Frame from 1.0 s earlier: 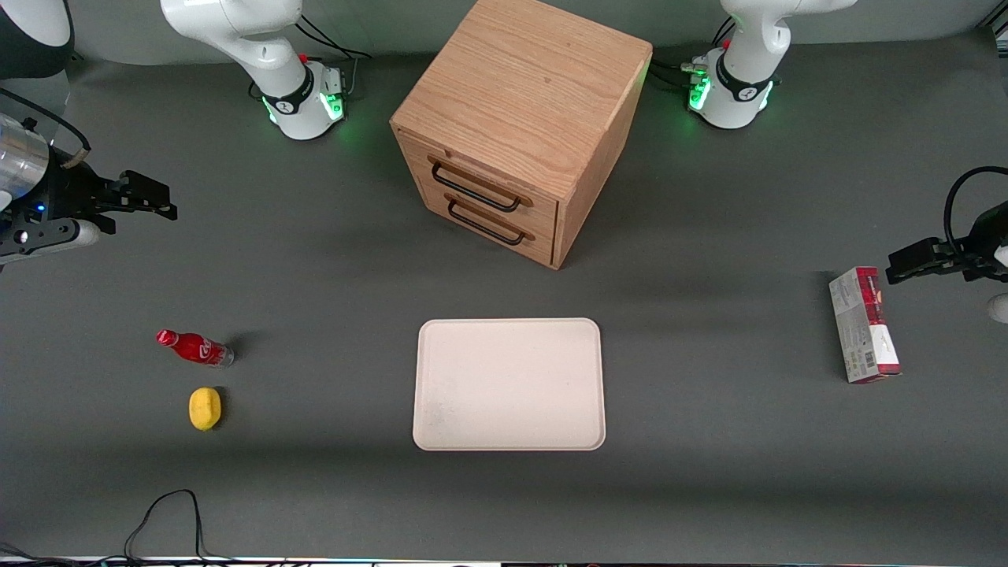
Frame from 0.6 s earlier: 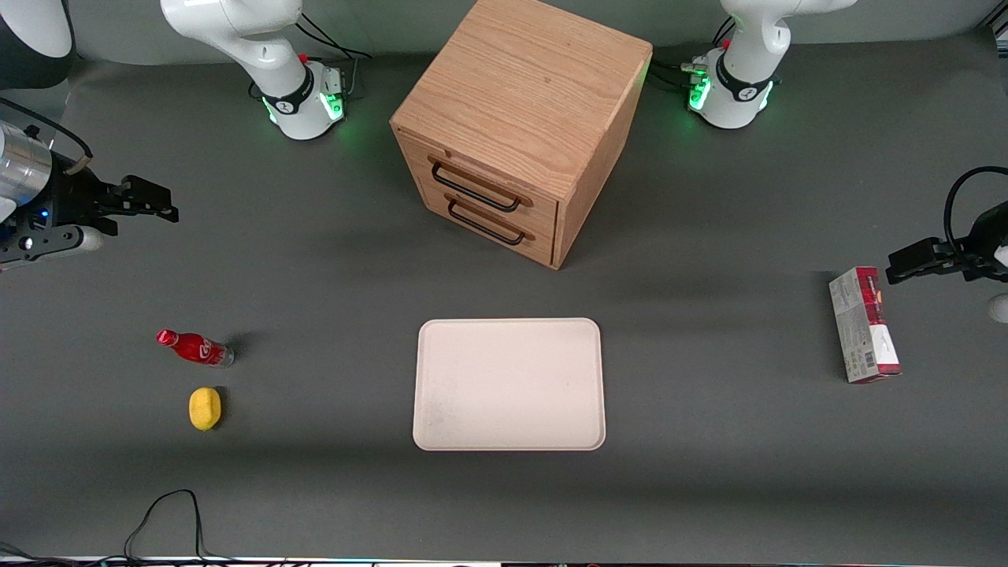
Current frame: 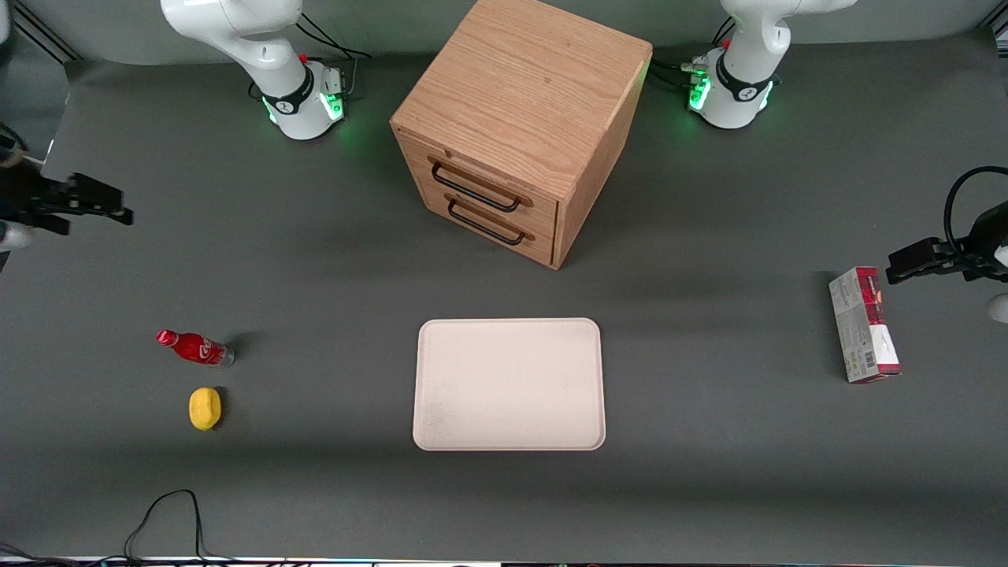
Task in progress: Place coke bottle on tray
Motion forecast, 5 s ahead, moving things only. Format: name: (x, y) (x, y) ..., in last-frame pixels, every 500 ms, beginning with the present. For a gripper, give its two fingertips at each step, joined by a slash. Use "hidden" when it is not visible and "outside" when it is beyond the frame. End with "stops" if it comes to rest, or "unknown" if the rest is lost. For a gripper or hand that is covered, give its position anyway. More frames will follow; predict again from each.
red coke bottle: (197, 348) (197, 348) (197, 348) (197, 348) (197, 348) (197, 348) (197, 348) (170, 321) (142, 295) (115, 268) (222, 312)
gripper: (69, 229)/(128, 220) (5, 262)/(68, 249) (21, 269)/(82, 256) (85, 317)/(138, 307) (123, 341)/(172, 331) (143, 345)/(190, 337) (155, 343)/(188, 337) (166, 342)/(181, 339) (139, 316)/(155, 313) (66, 258)/(85, 254) (136, 273)/(156, 272)

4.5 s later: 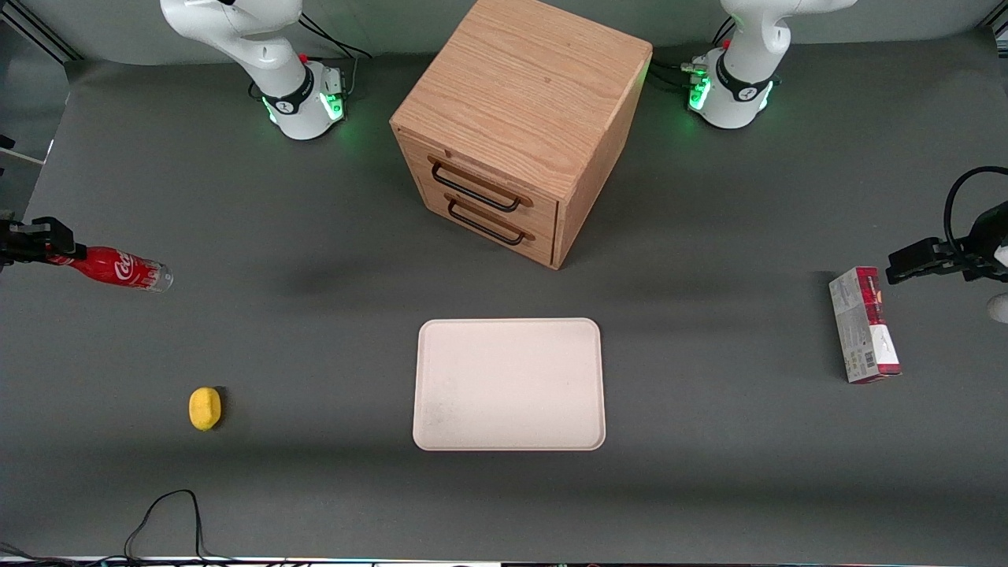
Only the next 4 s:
red coke bottle: (115, 268) (222, 312) (329, 357) (404, 396) (429, 410) stops
gripper: (66, 258)/(85, 254) (135, 273)/(156, 271) (321, 341)/(339, 345) (379, 381)/(394, 388) (415, 393)/(430, 399) (414, 395)/(429, 402) (399, 389)/(440, 408) (392, 388)/(436, 407) (313, 354)/(365, 364)

